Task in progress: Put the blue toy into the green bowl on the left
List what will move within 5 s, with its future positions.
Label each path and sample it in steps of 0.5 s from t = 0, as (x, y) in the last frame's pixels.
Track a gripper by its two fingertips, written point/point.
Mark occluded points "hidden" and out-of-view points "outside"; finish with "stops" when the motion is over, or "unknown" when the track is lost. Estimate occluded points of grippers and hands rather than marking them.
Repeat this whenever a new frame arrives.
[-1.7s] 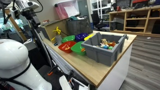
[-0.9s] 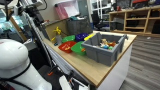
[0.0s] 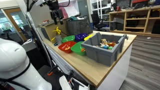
gripper: (62, 24)/(57, 24) (73, 21)/(67, 21) (81, 20)/(74, 20) (94, 19)/(86, 19) (97, 19)/(89, 20) (99, 21)/(91, 21) (108, 26)/(99, 26) (111, 34)/(103, 33) (110, 41)/(103, 39) (109, 45)/(102, 43) (110, 46)/(104, 44)

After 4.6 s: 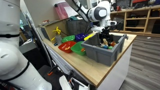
blue plush toy: (105, 46) (105, 46) (103, 46) (102, 46) (102, 46) (103, 42) (101, 34) (95, 30) (87, 30) (79, 32) (77, 31)
gripper: (109, 46)/(103, 43) (110, 47)/(104, 45) (107, 48)/(101, 45) (106, 47)/(101, 45) (104, 48)/(102, 47) (106, 44)/(105, 43) (105, 35)/(104, 34) (101, 30)/(100, 30) (90, 33)/(89, 33) (81, 34)/(80, 34) (80, 33)/(79, 33)

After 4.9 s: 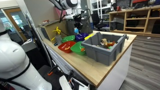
blue plush toy: (77, 31) (77, 31) (74, 33) (72, 35) (71, 36) (70, 38) (69, 39) hidden hidden hidden hidden
gripper: (80, 33)/(79, 33) (80, 34)/(79, 33) (77, 35)/(76, 35) (74, 37)/(73, 37) (73, 37)/(72, 37) (71, 38)/(70, 38) (72, 38)/(69, 37) (72, 37)/(67, 36) (72, 35)/(67, 35) (72, 33)/(66, 32) (70, 29)/(64, 29)

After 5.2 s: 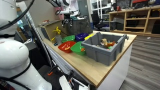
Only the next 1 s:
gripper: (70, 28)/(64, 28) (71, 23)/(64, 23) (69, 16)/(63, 17)

